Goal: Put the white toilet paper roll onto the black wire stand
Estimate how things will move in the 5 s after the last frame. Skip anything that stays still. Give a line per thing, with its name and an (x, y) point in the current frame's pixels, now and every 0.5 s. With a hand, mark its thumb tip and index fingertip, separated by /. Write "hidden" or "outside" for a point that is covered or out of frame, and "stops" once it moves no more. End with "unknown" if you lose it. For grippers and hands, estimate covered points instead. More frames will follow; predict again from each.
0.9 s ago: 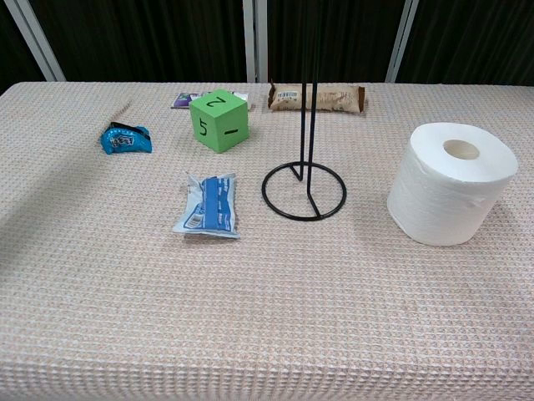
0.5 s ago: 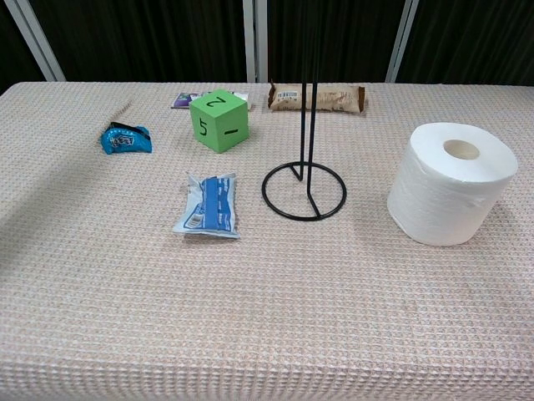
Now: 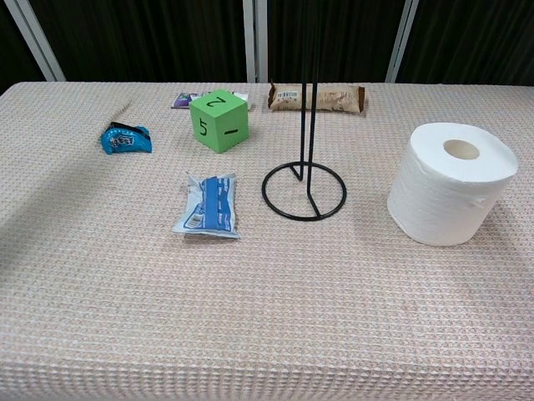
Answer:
white toilet paper roll: (451, 184) (451, 184) (448, 183) (445, 182) (451, 162) (451, 70) (383, 5) (325, 3) hidden (323, 10) (325, 27)
right robot hand: outside (524, 206)/(526, 110) (480, 206)/(478, 115) (452, 201)/(447, 117) (461, 174)/(453, 98) (488, 99)/(484, 7) outside outside outside outside outside

